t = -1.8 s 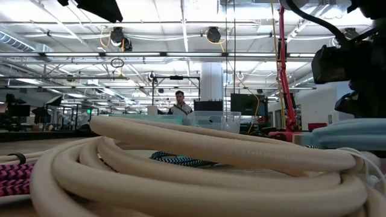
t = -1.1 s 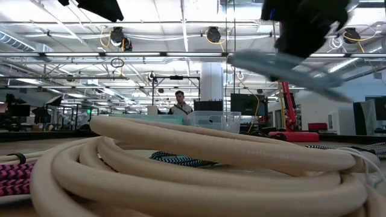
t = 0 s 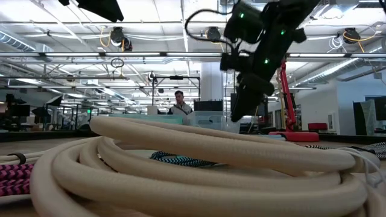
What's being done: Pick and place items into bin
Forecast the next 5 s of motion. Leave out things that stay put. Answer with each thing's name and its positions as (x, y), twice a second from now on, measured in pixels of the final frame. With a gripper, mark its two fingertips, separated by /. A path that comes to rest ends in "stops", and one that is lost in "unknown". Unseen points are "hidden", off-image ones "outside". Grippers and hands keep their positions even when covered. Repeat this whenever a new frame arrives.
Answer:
black and white braided cable: (352, 152) (352, 152) (352, 152) (352, 152) (346, 144) (316, 107) (281, 92) (245, 84) (223, 82) (220, 95) (218, 109)
robot's right gripper: (231, 114)/(231, 111) (270, 31)/(258, 46) (374, 65)/(340, 80) (381, 135)/(343, 134) (380, 156)/(348, 151) (383, 123)/(377, 124) (247, 50)/(247, 50) (228, 55)/(229, 55) (228, 84)/(229, 85) (218, 93)/(218, 93) (224, 105)/(225, 106)

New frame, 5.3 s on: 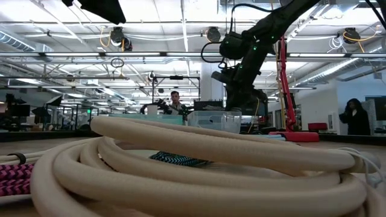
black and white braided cable: (220, 112) (218, 122) (218, 125) (218, 125) (218, 125) (218, 125) (217, 125) (216, 125) (216, 125) (218, 125) (220, 125)
robot's right gripper: (226, 107)/(227, 107) (224, 106)/(228, 107) (217, 102)/(224, 105) (217, 101)/(217, 101) (208, 118)/(209, 118) (208, 123)/(208, 123) (210, 121)/(210, 121) (207, 133)/(207, 133) (217, 129)/(217, 129) (215, 127)/(215, 127) (221, 129)/(221, 129)

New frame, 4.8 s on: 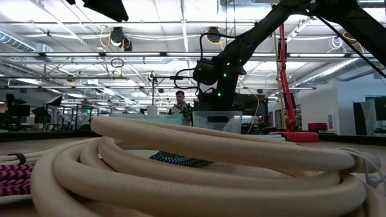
robot's right gripper: (217, 128)/(217, 128) (227, 127)/(227, 127) (217, 119)/(217, 119) (221, 120)/(221, 120) (223, 124)/(223, 124) (228, 128)/(228, 128) (235, 127)/(235, 127) (222, 114)/(222, 114) (213, 48)/(213, 48) (263, 2)/(263, 2) (358, 32)/(357, 33)

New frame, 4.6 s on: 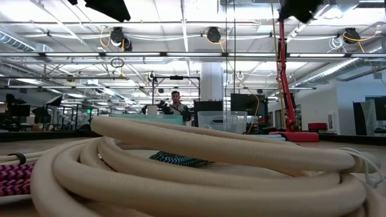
teal braided cable: hidden hidden hidden hidden hidden hidden hidden (375, 161) (363, 151) hidden hidden
beige coiled cable: (206, 174) (206, 174) (206, 174) (206, 174) (206, 174) (206, 174) (206, 174) (204, 173) (194, 172) (170, 170) (156, 168)
blue and black braided cable: (183, 158) (183, 158) (183, 158) (183, 158) (183, 158) (183, 158) (183, 158) (182, 158) (177, 157) (170, 156) (165, 155)
robot's left gripper: (124, 20)/(130, 19) (124, 20)/(130, 19) (124, 21)/(130, 20) (124, 21)/(130, 20) (124, 25)/(129, 24) (127, 35)/(132, 33) (122, 17)/(125, 12) (125, 19)/(128, 15) (123, 15)/(126, 10) outside outside
robot's right gripper: (276, 13)/(276, 13) outside/(383, 26) outside outside outside outside/(332, 75) outside outside (355, 94)/(351, 95) outside outside

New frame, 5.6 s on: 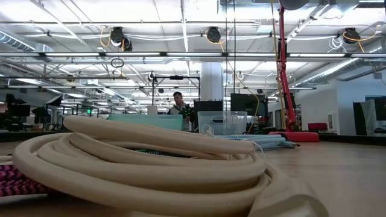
teal braided cable: hidden hidden hidden (205, 43) (218, 79) (209, 109) (211, 115) (213, 121) (215, 125) stops
robot's left gripper: outside outside outside (204, 31)/(204, 30) (220, 77)/(220, 77) (213, 106)/(213, 106) (210, 113)/(210, 113) (207, 115)/(214, 111) (217, 69)/(222, 61) (190, 4)/outside outside
robot's right gripper: outside outside outside outside (260, 80)/(263, 80) (258, 93)/(260, 92) (255, 88)/(258, 87) (255, 88)/(258, 87) (256, 89)/(259, 88) (259, 94)/(262, 93) (262, 93)/(265, 93)

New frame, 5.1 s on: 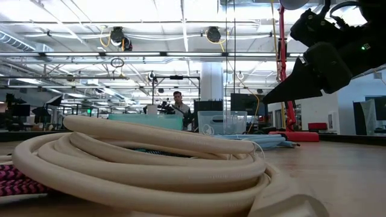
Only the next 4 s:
light blue coiled cable: (249, 142) (249, 142) (249, 142) (249, 142) (252, 141) (266, 143) (273, 145) (275, 144) (269, 125)
robot's left gripper: outside outside (60, 87)/(72, 82) (97, 85)/(110, 82) (97, 81)/(107, 77) (88, 83)/(98, 80) (77, 96)/(86, 94) (76, 94)/(85, 91) (82, 90)/(91, 87)
robot's right gripper: (262, 93)/(264, 93) (256, 85)/(259, 86) (256, 86)/(259, 86) (253, 101)/(253, 99) (259, 134)/(255, 130) (272, 132)/(263, 130) (290, 118)/(275, 123) (298, 155)/(285, 153) (271, 130)/(270, 129)

